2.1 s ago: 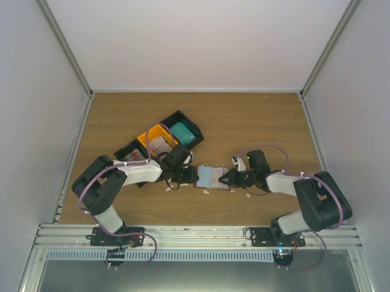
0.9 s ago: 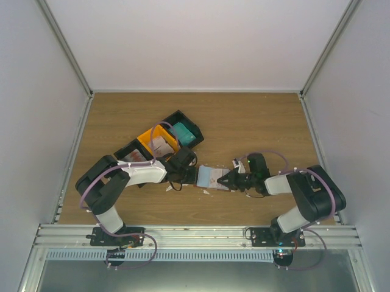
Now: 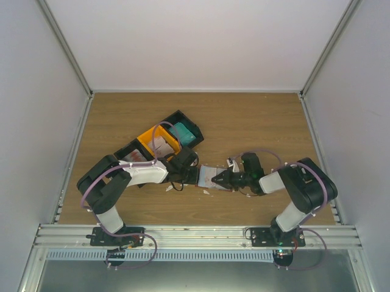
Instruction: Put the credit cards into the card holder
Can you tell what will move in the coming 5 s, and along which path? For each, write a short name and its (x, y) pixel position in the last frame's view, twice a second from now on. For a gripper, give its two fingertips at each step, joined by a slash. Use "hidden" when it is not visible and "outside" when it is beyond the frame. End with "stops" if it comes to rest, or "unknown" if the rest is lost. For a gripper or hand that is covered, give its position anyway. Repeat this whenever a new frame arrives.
white card with red circles: (135, 159) (135, 159) (135, 159) (135, 159) (135, 159) (135, 159) hidden (155, 165) stops
row of black and orange card bins: (159, 147) (159, 147) (159, 147) (159, 147) (159, 147) (159, 147) (160, 146) (168, 143) stops
robot's left gripper: (196, 179)/(199, 179) (197, 180)/(200, 180) (200, 182)/(203, 182) (202, 183)/(205, 183) (198, 180)/(205, 181) (168, 155)/(181, 155) (140, 167)/(148, 166) (152, 162)/(162, 161) (150, 159)/(160, 159) (153, 161)/(160, 161) (155, 163)/(160, 163)
robot's right gripper: (212, 180)/(213, 180) (210, 177)/(215, 180) (213, 176)/(221, 179) (208, 176)/(217, 177) (214, 173)/(227, 175) (214, 170)/(225, 171) (206, 167)/(216, 167) (206, 168)/(216, 167) (205, 168)/(215, 168) stops

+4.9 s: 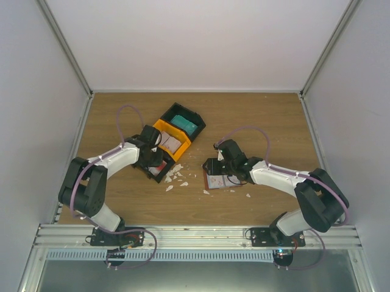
white card with red circles: (157, 167) (160, 168) (160, 169) (160, 169) (159, 168) (165, 162) (180, 149) (189, 142) (188, 144) (191, 155) (205, 171)
robot's left gripper: (154, 162)/(159, 162) (158, 163)/(163, 164) (164, 168)/(170, 168) (163, 168)/(171, 169) (163, 168)/(164, 168) (157, 152)/(158, 152) (178, 140)/(178, 140) (184, 142)/(185, 142) (184, 147)/(184, 147) (184, 161)/(184, 161) (205, 174)/(205, 174)
robot's right gripper: (203, 166)/(213, 166) (203, 166)/(213, 166) (203, 167)/(213, 167) (202, 168)/(212, 167) (202, 168)/(212, 167) (198, 163)/(210, 162) (197, 151)/(201, 146) (193, 152)/(194, 150) (193, 152)/(193, 151) (211, 150)/(221, 150) (236, 170)/(248, 172)

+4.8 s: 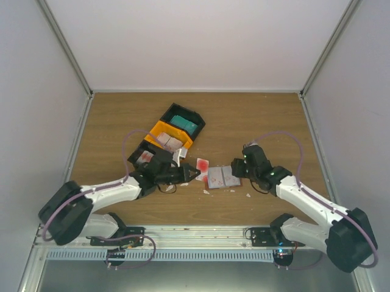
white card with red circles: (202, 170) (213, 174) (215, 174) (217, 176) (220, 176) (223, 176) (226, 176) (228, 175) (227, 177) (225, 180) (223, 181)
robot's left gripper: (199, 172)/(200, 172) (210, 176)/(211, 176) (213, 175)/(213, 175) (215, 178)/(216, 178) (218, 177)/(219, 177) (220, 178)/(221, 178) (223, 178)/(224, 177) (226, 178)/(227, 178) (222, 182)/(228, 179) (218, 184)/(229, 179) (211, 182)/(223, 179)
robot's right gripper: (232, 165)/(245, 166) (236, 177)/(245, 178) (237, 181)/(242, 182) (236, 181)/(240, 182) (235, 181)/(240, 182) (234, 181)/(239, 182) (230, 181)/(239, 183) (231, 182)/(239, 183) (232, 180)/(241, 182) (232, 181)/(240, 183) (229, 179)/(237, 180)

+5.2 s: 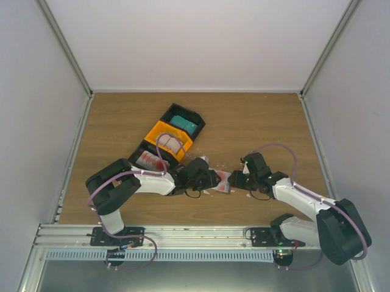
white card with red circles: (222, 181) (223, 181) (224, 182) (224, 182) (223, 181) (223, 181) (223, 181) (220, 179) (220, 179) (221, 178) (223, 173)
robot's left gripper: (211, 181)/(221, 179) (215, 180)/(220, 180) (216, 180)/(223, 180) (207, 159)/(224, 162) (181, 153)/(204, 158) (185, 171)/(202, 174) (189, 179)/(202, 180) (191, 177)/(199, 178) (192, 177)/(199, 177) (194, 177)/(201, 177) (201, 177)/(208, 177)
robot's right gripper: (228, 179)/(237, 181) (229, 182)/(236, 183) (229, 181)/(237, 183) (231, 169)/(241, 171) (228, 163)/(246, 166) (225, 176)/(241, 180) (227, 185)/(237, 187) (223, 182)/(231, 184) (230, 180)/(235, 181) (233, 179)/(233, 179) (230, 169)/(231, 169)

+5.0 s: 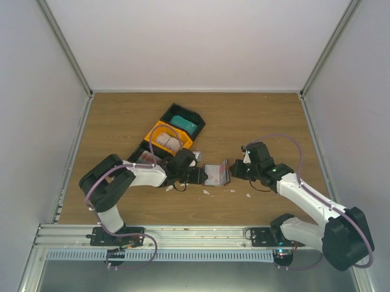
brown leather card holder: (216, 173) (220, 172) (222, 171) (224, 171) (223, 171) (222, 171) (222, 170) (222, 170) (222, 169) (220, 166) (232, 152)
robot's left gripper: (201, 177)/(207, 177) (209, 175)/(215, 176) (197, 179)/(204, 179) (200, 168)/(209, 170) (208, 166)/(217, 168) (208, 167)/(217, 168) (210, 171)/(218, 172) (209, 171)/(217, 172) (209, 171)/(216, 172) (209, 170)/(215, 171) (199, 159)/(212, 160)
robot's right gripper: (230, 169)/(231, 169) (221, 167)/(221, 167) (212, 172)/(216, 173) (213, 161)/(220, 162) (228, 164)/(235, 166) (224, 172)/(229, 173) (224, 172)/(229, 173) (225, 167)/(233, 168) (223, 173)/(231, 175) (222, 171)/(225, 172) (231, 157)/(233, 157)

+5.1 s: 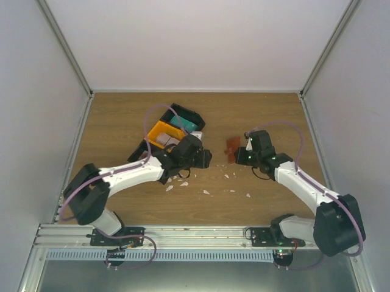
brown leather card holder: (233, 150) hidden hidden (222, 166) (221, 164) (216, 164) stops
robot's left gripper: (197, 154)/(211, 155) (182, 140)/(197, 140) (170, 134)/(185, 133) (172, 139)/(185, 137) (195, 164)/(206, 165) (200, 165)/(211, 167) (200, 165)/(211, 167) (201, 164)/(209, 166) (200, 163)/(210, 165) (197, 161)/(208, 163) (199, 158)/(210, 161)
robot's right gripper: (236, 154)/(238, 154) (254, 156)/(256, 155) (227, 166)/(232, 164) (207, 157)/(219, 155) (237, 162)/(241, 162) (222, 166)/(226, 166) (223, 168)/(231, 167) (226, 162)/(234, 161) (226, 155)/(236, 156) (220, 149)/(228, 149) (219, 161)/(228, 160)

